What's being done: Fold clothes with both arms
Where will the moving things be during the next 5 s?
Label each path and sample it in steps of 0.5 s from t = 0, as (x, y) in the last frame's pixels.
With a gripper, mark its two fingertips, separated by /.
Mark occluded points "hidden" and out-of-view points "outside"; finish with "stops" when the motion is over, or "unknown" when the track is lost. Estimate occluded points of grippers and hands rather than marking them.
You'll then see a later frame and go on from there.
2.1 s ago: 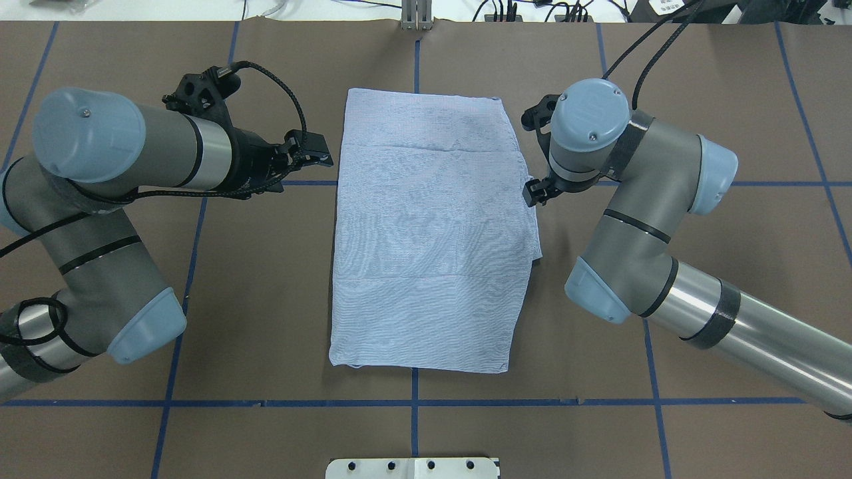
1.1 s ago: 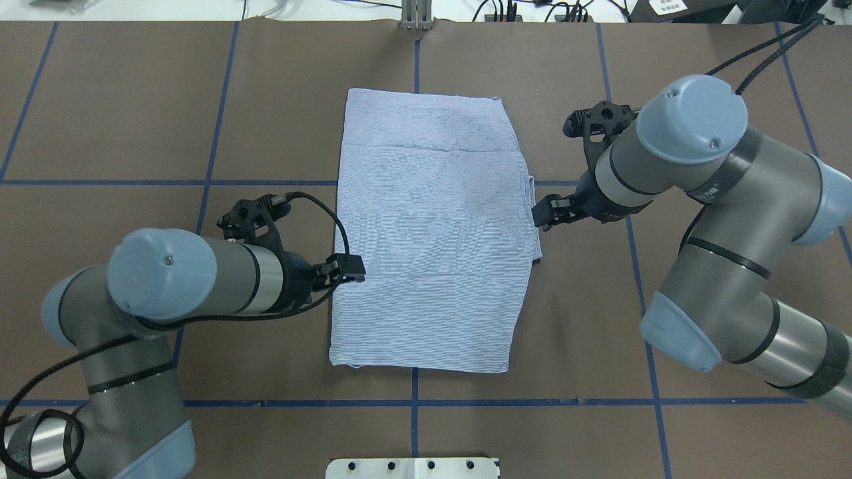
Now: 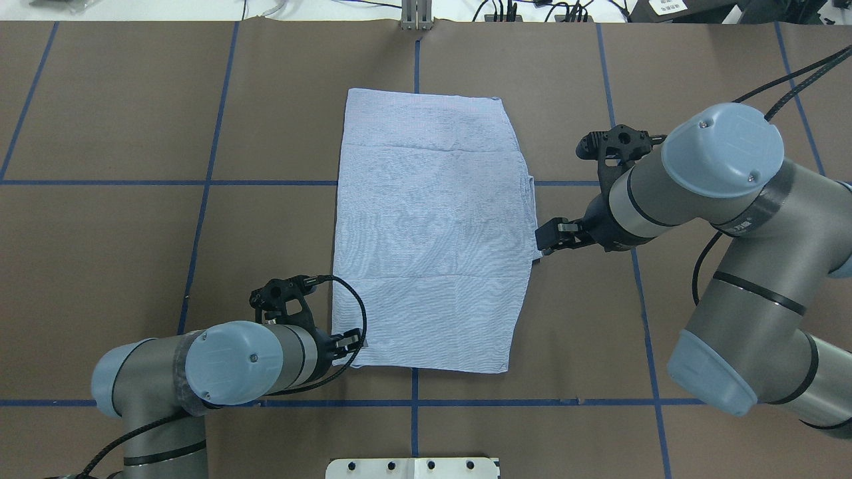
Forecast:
robot's left gripper: (318, 355)/(357, 342) (326, 356)/(352, 348) (334, 355)/(352, 349) (345, 351)/(345, 351) (345, 347)/(346, 347) (350, 339)/(351, 338) stops
robot's right gripper: (547, 249)/(603, 245) (547, 248)/(602, 245) (547, 248)/(603, 245) (537, 256)/(593, 258) (493, 291)/(547, 309) (475, 320)/(526, 343) (473, 325)/(522, 349) (468, 336)/(516, 359) (468, 345)/(515, 368) stops

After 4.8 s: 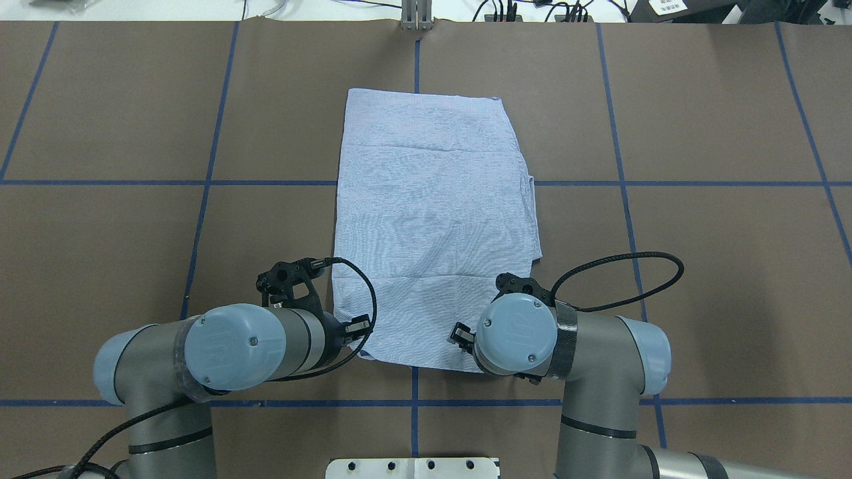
light blue striped shirt: (431, 232) (431, 232) (431, 232) (431, 232) (432, 232) (434, 233) (434, 234) (435, 233) (431, 251) (424, 290) (418, 335)
robot's left gripper: (351, 334)/(351, 334) (350, 334)/(351, 334) (350, 334)/(351, 334) (350, 334)/(351, 334) (350, 334)/(351, 334) (350, 334)/(351, 333) (350, 333)/(351, 333) (350, 332)/(351, 332) (345, 341)/(345, 341) (333, 406)/(334, 406) (315, 471)/(316, 471)
robot's right gripper: (469, 345)/(516, 368) (470, 346)/(517, 369) (473, 349)/(517, 371) (474, 352)/(519, 373) (475, 353)/(515, 372) (481, 356)/(503, 367) (487, 356)/(489, 357) (481, 347)/(484, 348) (479, 356)/(481, 358) (476, 402)/(479, 404) (483, 450)/(486, 452)

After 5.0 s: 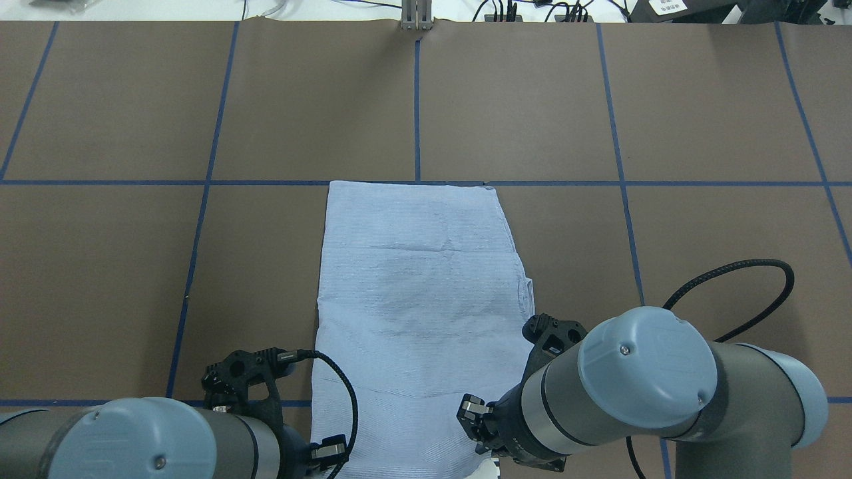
light blue striped shirt: (418, 335) (416, 328) (420, 298) (421, 283) (419, 276) (418, 270) (417, 267) stops
robot's left gripper: (316, 469)/(317, 469) (318, 449)/(319, 448) (317, 353)/(318, 352) (331, 290)/(332, 290) (333, 256)/(333, 256) (331, 234)/(332, 234) (326, 221)/(327, 221) (325, 216)/(326, 215) (324, 213)/(331, 211) (286, 193)/(330, 178) (264, 177)/(313, 163)
robot's right gripper: (482, 450)/(486, 452) (488, 405)/(491, 407) (486, 335)/(489, 336) (483, 274)/(486, 275) (473, 238)/(476, 239) (459, 219)/(462, 220) (448, 208)/(451, 209) (446, 203)/(448, 204) (438, 193)/(452, 199) (424, 171)/(468, 191) (393, 215)/(442, 225)

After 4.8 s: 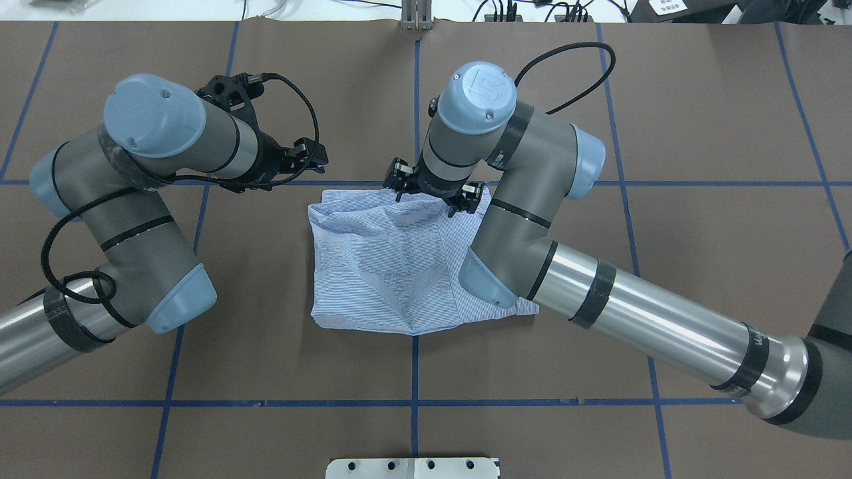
robot's left gripper: (272, 183)/(320, 168) (256, 171)/(305, 158) (245, 173)/(294, 159) (236, 172)/(286, 159) (171, 141)/(222, 136) (19, 87)/(73, 97) outside outside outside outside outside
robot's right gripper: (403, 196)/(450, 211) (392, 231)/(440, 229) (385, 201)/(430, 193) (397, 156)/(443, 147) (490, 88)/(539, 79) (680, 54)/(732, 38) outside outside outside outside outside

